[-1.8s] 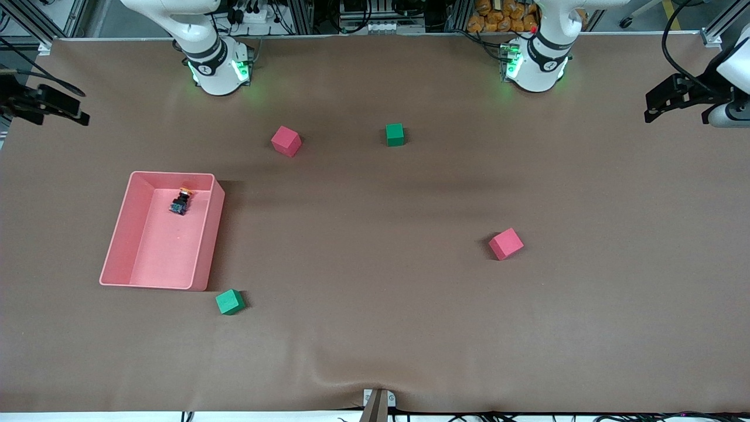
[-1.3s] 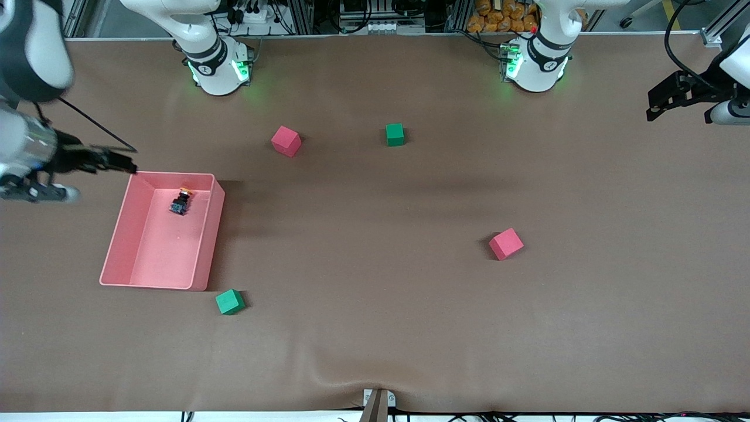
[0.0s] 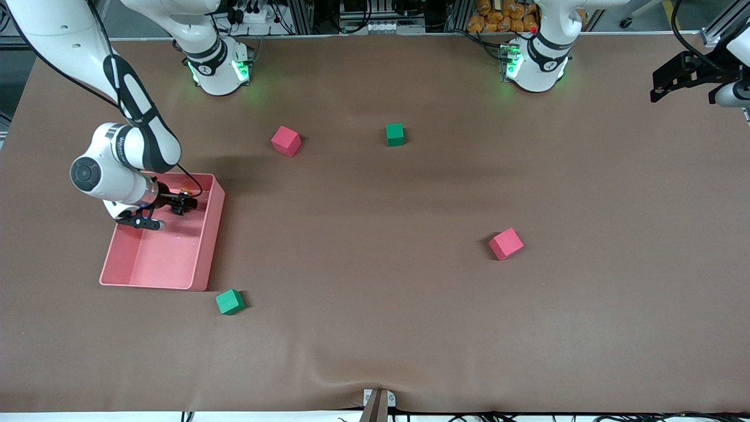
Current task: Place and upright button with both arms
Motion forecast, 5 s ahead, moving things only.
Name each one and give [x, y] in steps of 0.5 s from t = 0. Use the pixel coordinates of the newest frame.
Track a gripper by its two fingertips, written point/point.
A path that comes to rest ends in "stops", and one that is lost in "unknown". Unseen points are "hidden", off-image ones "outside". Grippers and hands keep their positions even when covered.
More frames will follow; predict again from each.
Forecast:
black push button with orange cap: [180, 202] [179, 202] [169, 202] [181, 203] [258, 207] [336, 211] [389, 198] [395, 200] hidden hidden [395, 207]
robot's left gripper: [654, 99]/[708, 99] [650, 100]/[703, 100] [646, 97]/[699, 96] [644, 97]/[697, 96] [643, 99]/[695, 98] [641, 102]/[693, 100] [640, 106]/[691, 104] [602, 128]/[647, 130] [546, 145]/[588, 153] [505, 157]/[545, 167] [470, 175]/[507, 186]
robot's right gripper: [166, 200]/[193, 205] [175, 204]/[187, 206] [165, 206]/[177, 207] [156, 211]/[171, 206] [244, 222]/[258, 212] [321, 234]/[333, 223] [387, 208]/[395, 197] [394, 209]/[403, 199] [386, 213]/[399, 208] [379, 216]/[409, 208] [279, 232]/[317, 227]

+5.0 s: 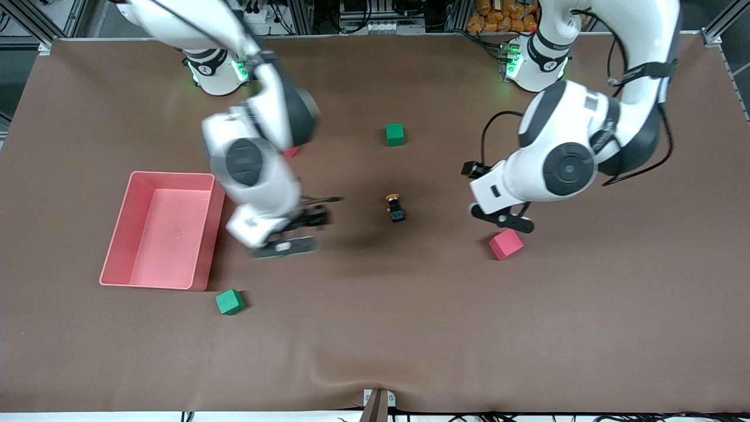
black push button with orange cap: [395, 207] [395, 207] [395, 207] [395, 207] [395, 207] [395, 207] [395, 207] [395, 207] [386, 208] [346, 187] [328, 179]
robot's left gripper: [471, 175]/[507, 186] [410, 183]/[446, 185] [384, 196]/[417, 190] [383, 206]/[412, 196] [384, 211]/[411, 200] [382, 212]/[406, 202] [385, 213]/[406, 204] [390, 213]/[405, 207] [381, 216]/[392, 211] [345, 196]/[354, 188] [324, 187]/[330, 177]
robot's right gripper: [282, 232]/[319, 227] [169, 237]/[209, 237] [87, 184]/[130, 189] [59, 139]/[104, 145] [63, 141]/[110, 142] [64, 136]/[112, 136] stops

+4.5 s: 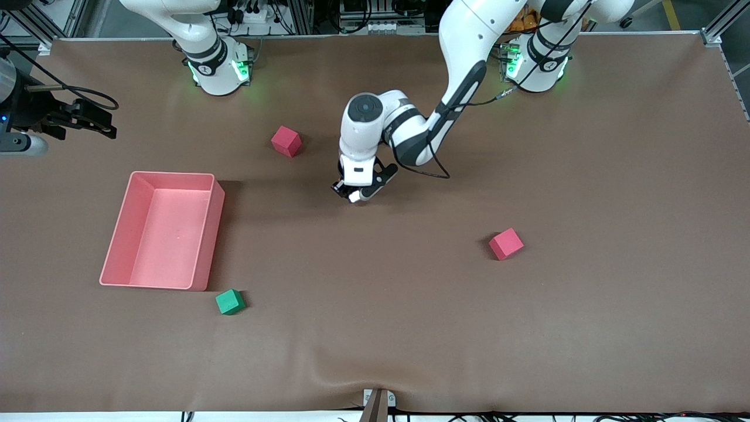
black push button with orange cap: [345, 186] [328, 180] [328, 182] [328, 185] [329, 189] [333, 196] stops
robot's left gripper: [344, 195]/[353, 187] [323, 187]/[330, 177] [322, 190]/[326, 178] [322, 193]/[325, 182] [324, 195]/[327, 183] [334, 211]/[339, 189] [339, 230]/[345, 201] [346, 239]/[357, 210] [361, 238]/[385, 216] [432, 211]/[465, 191] [538, 173]/[584, 167]
robot's right gripper: [66, 135]/[113, 134] [66, 135]/[113, 134] [68, 140]/[115, 139] [68, 145]/[114, 144] [46, 142]/[93, 143] [29, 136]/[77, 138] [32, 134]/[80, 136] [25, 133]/[74, 136] stops

